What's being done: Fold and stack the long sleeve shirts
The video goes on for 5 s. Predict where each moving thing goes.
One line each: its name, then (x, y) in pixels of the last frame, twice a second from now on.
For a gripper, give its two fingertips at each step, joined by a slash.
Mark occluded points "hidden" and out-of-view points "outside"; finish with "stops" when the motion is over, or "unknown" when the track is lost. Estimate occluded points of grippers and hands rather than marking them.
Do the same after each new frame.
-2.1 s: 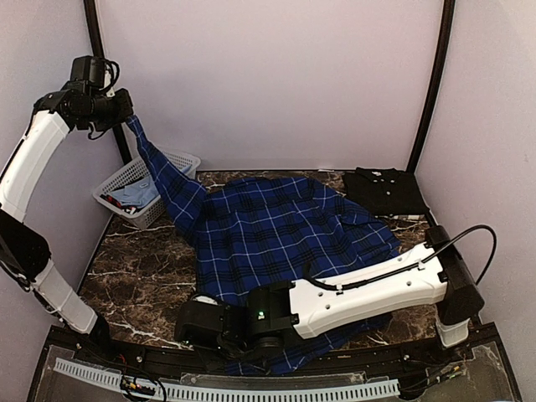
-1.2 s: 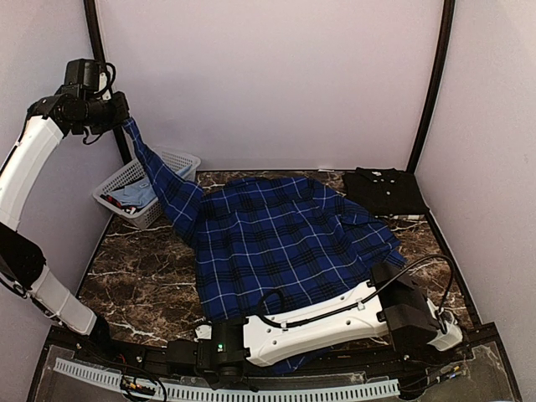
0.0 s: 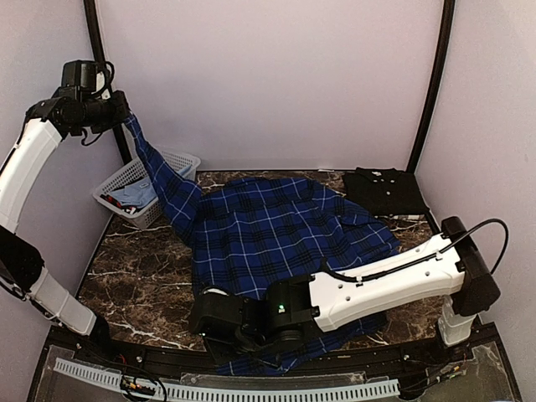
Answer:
blue plaid long sleeve shirt: (276, 255) (276, 254) (277, 254) (277, 254) (277, 253) (284, 254) (291, 256) (293, 255) (298, 255) stops
left gripper: (131, 114)/(129, 118) (144, 106)/(143, 111) (144, 110)/(143, 114) (145, 111)/(144, 115) (146, 109)/(146, 113) (183, 98)/(182, 103) (247, 115)/(246, 120) (264, 91)/(264, 96) (288, 89)/(288, 94) (301, 102)/(301, 107) (304, 104)/(304, 109)
right gripper: (209, 353)/(218, 362) (191, 353)/(202, 360) (178, 370)/(190, 375) (179, 371)/(191, 376) (200, 354)/(206, 358) (253, 349)/(258, 353) (287, 346)/(292, 349) (287, 349)/(292, 352) (292, 354)/(297, 356) (292, 358)/(297, 361) (293, 359)/(300, 362)

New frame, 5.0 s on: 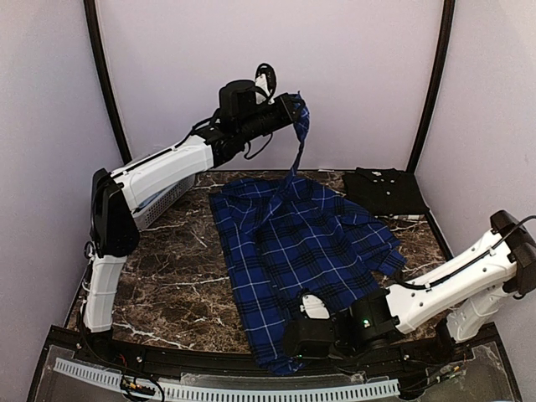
left gripper: (304, 104)/(304, 109) (286, 141)/(284, 147) (261, 205)/(258, 212) (269, 254)/(265, 263) (259, 277)/(254, 286) (233, 279)/(228, 286) (229, 280)/(223, 286) (229, 281)/(223, 287) (229, 280)/(222, 286) (229, 278)/(222, 283) (226, 281)/(219, 286)
right gripper: (293, 359)/(301, 363) (301, 291)/(307, 303) (307, 243)/(313, 253) (298, 245)/(304, 255) (286, 261)/(294, 271) (273, 287)/(283, 298) (255, 303)/(268, 316) (252, 307)/(266, 321) (250, 307)/(265, 321) stops

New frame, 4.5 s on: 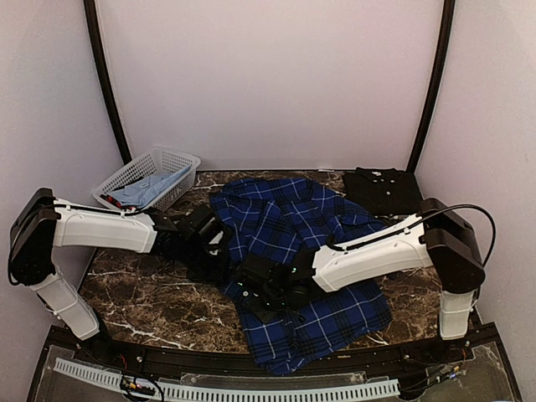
left gripper: (229, 278)/(222, 283) (225, 281)/(218, 286) (223, 283)/(217, 288) (227, 284)/(223, 287) (227, 282)/(223, 286) (227, 280)/(223, 283) (237, 283)/(233, 287) (249, 301)/(245, 305) (255, 315)/(251, 318) (255, 324)/(251, 327) (246, 284)/(239, 291)
right gripper: (246, 307)/(263, 321) (246, 308)/(263, 322) (246, 310)/(262, 324) (246, 312)/(263, 327) (247, 313)/(263, 327) (247, 315)/(262, 327) (261, 314)/(273, 324) (283, 320)/(295, 329) (297, 328)/(308, 337) (303, 338)/(313, 346) (292, 317)/(310, 331)

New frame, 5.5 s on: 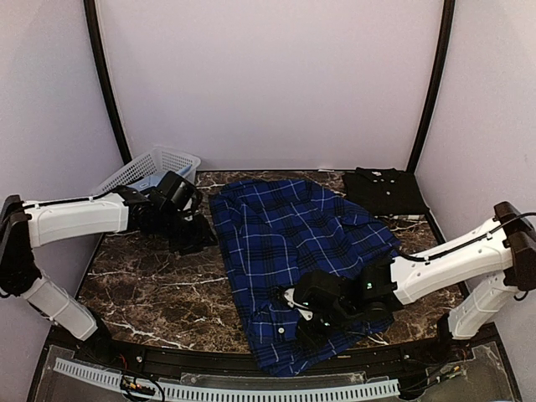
blue plaid long sleeve shirt: (301, 266) (301, 266) (301, 266) (276, 250) (270, 248) stops
left gripper: (217, 241)/(203, 250) (217, 227)/(208, 234) (226, 218)/(222, 223) (222, 188)/(218, 193) (238, 174)/(230, 180) (268, 205)/(258, 211) (305, 271)/(296, 276) (324, 309)/(315, 316) (324, 312)/(316, 319) (321, 314)/(314, 319) (313, 314)/(307, 318)
right gripper: (298, 338)/(312, 349) (302, 335)/(316, 345) (296, 273)/(311, 291) (308, 225)/(317, 244) (308, 234)/(317, 249) (334, 247)/(345, 261) (375, 256)/(386, 271) (386, 262)/(396, 274) (389, 254)/(396, 264) (387, 237)/(392, 244) (370, 216)/(373, 221)

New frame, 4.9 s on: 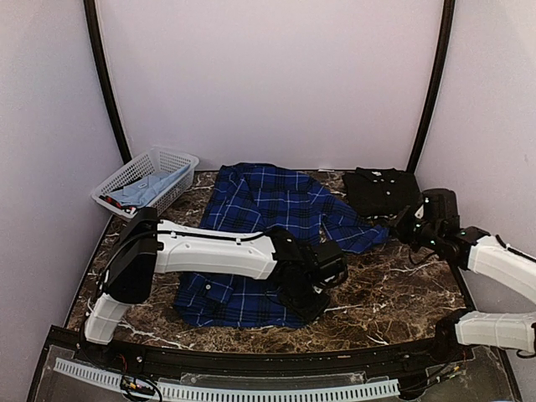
blue plaid long sleeve shirt: (269, 246) (264, 249) (259, 252) (257, 254) (257, 254) (257, 254) (257, 254) (257, 254) (261, 254) (270, 255) (273, 255)
left gripper: (318, 316)/(312, 320) (298, 308)/(292, 312) (277, 300)/(271, 303) (237, 226)/(234, 237) (236, 243)/(229, 252) (261, 267)/(253, 275) (261, 267)/(254, 273) (261, 266)/(255, 270) (274, 245)/(269, 248) (267, 200)/(264, 205) (266, 175)/(264, 180)
right gripper: (386, 224)/(389, 229) (320, 193)/(323, 198) (254, 162)/(257, 168) (236, 214)/(243, 221) (268, 227)/(278, 236) (296, 222)/(305, 233) (301, 240)/(310, 250) (305, 259)/(314, 268) (317, 269)/(323, 275) (329, 266)/(333, 271) (338, 287)/(344, 296)

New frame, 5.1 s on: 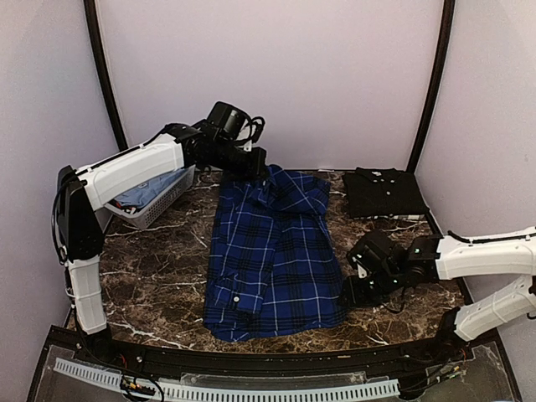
blue plaid long sleeve shirt: (273, 255) (272, 253) (267, 248) (254, 243) (248, 238) (244, 237) stops
left gripper: (268, 170)/(265, 175) (269, 156)/(266, 161) (247, 137)/(245, 142) (195, 125)/(193, 130) (189, 110)/(187, 115) (188, 106)/(186, 111) (187, 107)/(185, 112) (186, 107)/(184, 112) (186, 107)/(185, 112) (187, 105)/(186, 110) (188, 101)/(187, 106)
right gripper: (340, 296)/(348, 307) (342, 312)/(347, 317) (335, 316)/(339, 320) (315, 322)/(320, 325) (301, 319)/(306, 322) (285, 319)/(291, 322) (266, 303)/(273, 307) (259, 305)/(268, 310) (258, 317)/(269, 325) (256, 324)/(268, 333) (251, 326)/(264, 334)

